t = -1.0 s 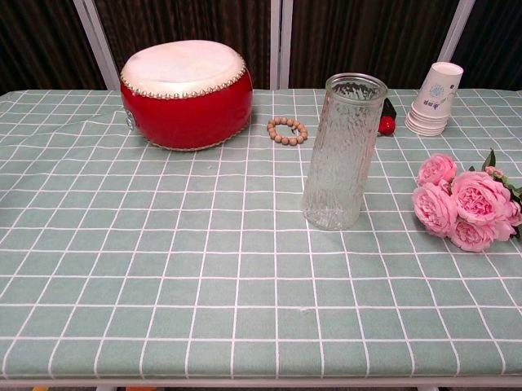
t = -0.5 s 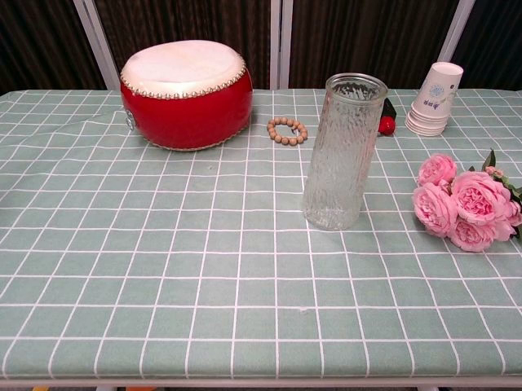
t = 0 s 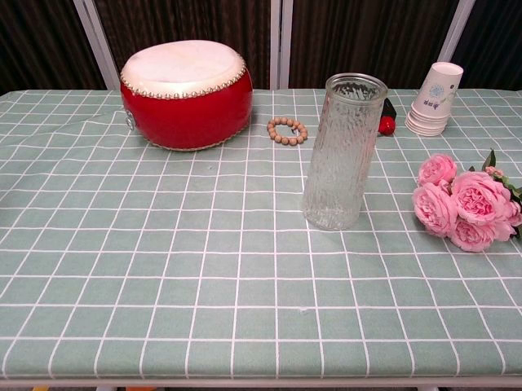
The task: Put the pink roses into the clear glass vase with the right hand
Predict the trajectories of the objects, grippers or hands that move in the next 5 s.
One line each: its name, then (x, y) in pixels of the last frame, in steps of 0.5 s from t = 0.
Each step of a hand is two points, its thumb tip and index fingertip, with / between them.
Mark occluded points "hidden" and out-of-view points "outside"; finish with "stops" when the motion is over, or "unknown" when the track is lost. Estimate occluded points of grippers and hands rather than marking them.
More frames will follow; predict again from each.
pink rose bouquet: (473, 202) (473, 202) (473, 202) (473, 202) (474, 202) (480, 196) (492, 178) (507, 80) (504, 7) (378, 4) (354, 4)
right robot hand: outside outside (520, 213)/(498, 148) (509, 224)/(459, 154) (493, 213)/(446, 155) (490, 191)/(457, 151) (502, 173)/(489, 142) outside outside outside outside

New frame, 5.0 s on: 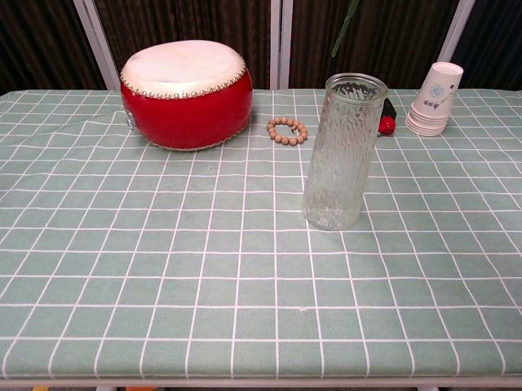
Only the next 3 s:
pink rose bouquet: (354, 4) (375, 8) (389, 13) (376, 21) (360, 37) (363, 48) (382, 51)
right robot hand: outside outside outside outside (341, 5)/(355, 13) (366, 26)/(381, 19) (432, 52)/(437, 10)

